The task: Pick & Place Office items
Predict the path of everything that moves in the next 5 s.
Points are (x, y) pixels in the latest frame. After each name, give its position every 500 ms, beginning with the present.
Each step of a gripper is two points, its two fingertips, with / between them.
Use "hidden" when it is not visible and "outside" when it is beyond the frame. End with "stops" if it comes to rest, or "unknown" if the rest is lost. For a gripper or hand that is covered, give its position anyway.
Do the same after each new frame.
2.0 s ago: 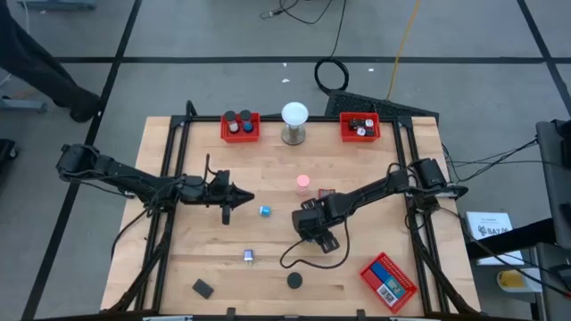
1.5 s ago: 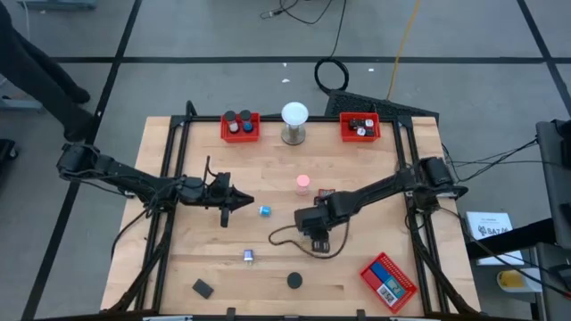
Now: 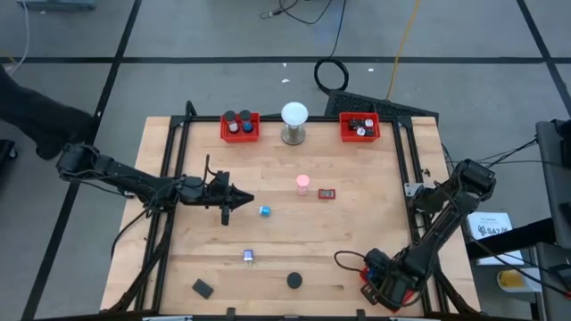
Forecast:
pink bottle: (303, 185) (303, 185) (303, 185) (303, 185) (303, 185) (303, 185) (303, 185) (301, 182) (296, 178) (292, 174) (273, 171)
robot's left gripper: (255, 198)/(255, 199) (255, 198)/(255, 199) (255, 198)/(255, 199) (254, 195)/(255, 196) (254, 186)/(254, 187) (258, 188)/(258, 189) (261, 183)/(262, 184) (262, 185)/(262, 185) (258, 184)/(259, 185) (243, 175)/(243, 175) (234, 171)/(234, 171)
robot's right gripper: (374, 286)/(381, 280) (373, 285)/(382, 278) (369, 285)/(377, 278) (374, 262)/(376, 259) (349, 218)/(350, 217) (329, 210)/(329, 210) (329, 197)/(329, 197) (315, 190)/(319, 182) (298, 190)/(303, 177) (283, 177)/(286, 168) (249, 169)/(251, 160)

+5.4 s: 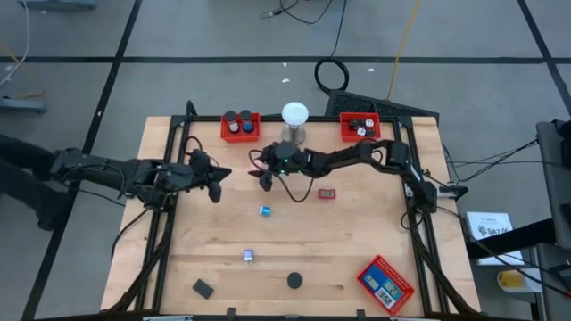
pink bottle: (258, 169) (257, 170) (257, 170) hidden hidden hidden hidden hidden hidden hidden (241, 128)
robot's left gripper: (232, 170)/(232, 171) (235, 167)/(235, 167) (251, 164)/(259, 168) (250, 160)/(266, 171) (249, 158)/(267, 168) (253, 164)/(264, 171) (237, 140)/(246, 144) (230, 120)/(240, 122) (233, 124)/(242, 127) (236, 126)/(246, 129) (230, 125)/(244, 130)
robot's right gripper: (249, 171)/(252, 162) (263, 162)/(268, 149) (311, 163)/(312, 162) (322, 161)/(322, 161) stops

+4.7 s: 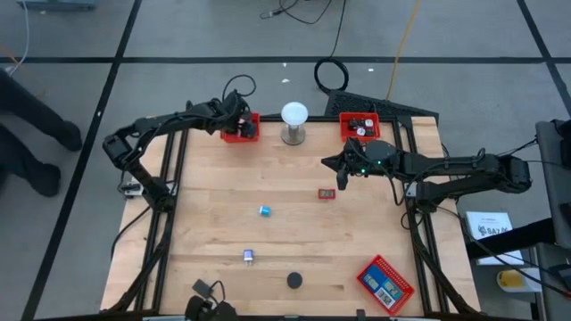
small blue bottle with white cap: (265, 210) (265, 210) (265, 210) (265, 210) (265, 210) (265, 210) (266, 209) (269, 202) (274, 186) hidden hidden
robot's left gripper: (234, 126)/(247, 130) (230, 128)/(241, 134) (244, 184)/(245, 186) (249, 197)/(249, 204) (255, 202)/(255, 216) (259, 205)/(259, 214) (259, 208)/(259, 212) (262, 200)/(262, 203) (257, 185)/(257, 188) stops
robot's right gripper: (321, 160)/(321, 160) (321, 160)/(321, 160) (317, 174)/(317, 174) (306, 187)/(306, 187) (307, 187)/(307, 187) (307, 187)/(307, 187) (307, 187)/(307, 187) (308, 186)/(308, 186) (327, 182)/(327, 182) stops

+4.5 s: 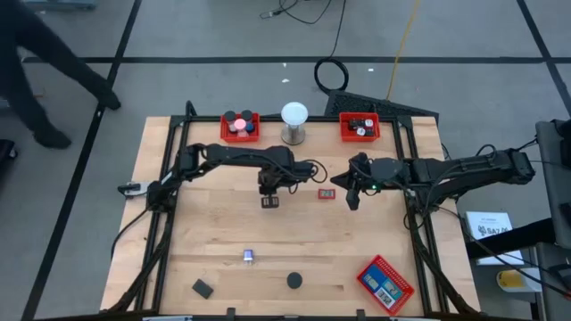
small blue bottle with white cap: hidden hidden hidden (263, 192) (263, 192) (264, 191) (266, 189) (288, 171) (316, 171) (316, 176) (316, 177)
robot's left gripper: (259, 188)/(259, 191) (257, 189)/(258, 191) (257, 184)/(258, 192) (262, 174)/(265, 184) (259, 182)/(266, 194) (259, 183)/(268, 196) (266, 188)/(269, 193) (286, 168)/(289, 173) (314, 171)/(317, 176) (313, 172)/(317, 181) (293, 168)/(297, 176)
robot's right gripper: (331, 180)/(331, 180) (331, 180)/(331, 180) (330, 180)/(330, 180) (330, 179)/(330, 179) (330, 178)/(330, 178) (329, 176)/(329, 176) (329, 176)/(329, 176) (329, 176)/(329, 176) (329, 177)/(329, 177) (329, 177)/(329, 177) (330, 166)/(330, 165)

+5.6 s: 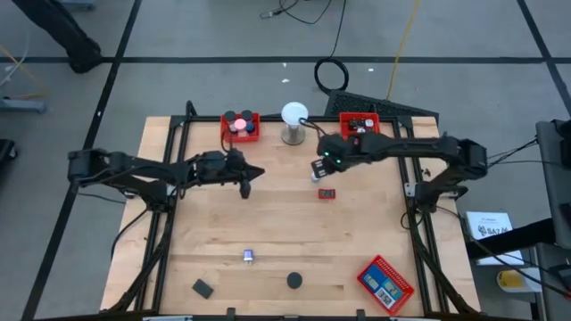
small blue bottle with white cap: (316, 177) hidden hidden hidden hidden hidden (354, 133) (353, 133) hidden hidden (353, 133)
robot's left gripper: (265, 171)/(265, 171) (262, 170)/(263, 170) (262, 170)/(262, 170) (262, 169)/(262, 169) (262, 170)/(262, 170) (262, 170)/(262, 170) (262, 169)/(262, 169) (260, 174)/(260, 174) (258, 184)/(258, 184) stops
robot's right gripper: (327, 167)/(331, 166) (312, 174)/(323, 170) (313, 178)/(322, 173) (320, 167)/(326, 165) (347, 133)/(354, 133) (351, 131)/(358, 131) (349, 133)/(357, 133) (351, 130)/(358, 129) (340, 176)/(342, 175) (327, 197)/(331, 186) (324, 202)/(327, 190)

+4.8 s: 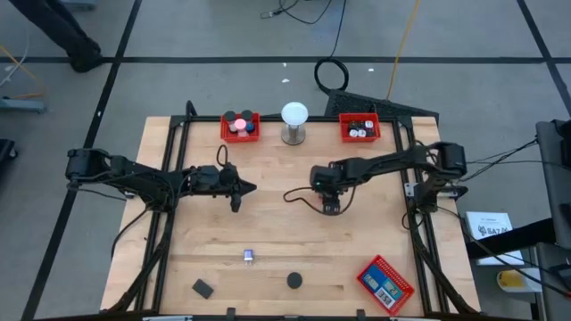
robot's left gripper: (257, 187)/(257, 188) (257, 188)/(257, 188) (257, 187)/(257, 188) (257, 187)/(257, 188) (257, 187)/(257, 188) (257, 187)/(257, 188) (257, 193)/(257, 193) (254, 194)/(254, 195) (251, 199)/(251, 200) (250, 202)/(250, 203) (249, 205)/(249, 205)
robot's right gripper: (325, 201)/(327, 187) (325, 201)/(328, 195) (353, 232)/(358, 227) (379, 268)/(384, 264) (379, 271)/(385, 266) (379, 273)/(386, 267) (372, 271)/(375, 267) (322, 272)/(323, 267) (298, 290)/(301, 267) (298, 288)/(298, 266) (294, 284)/(293, 266)

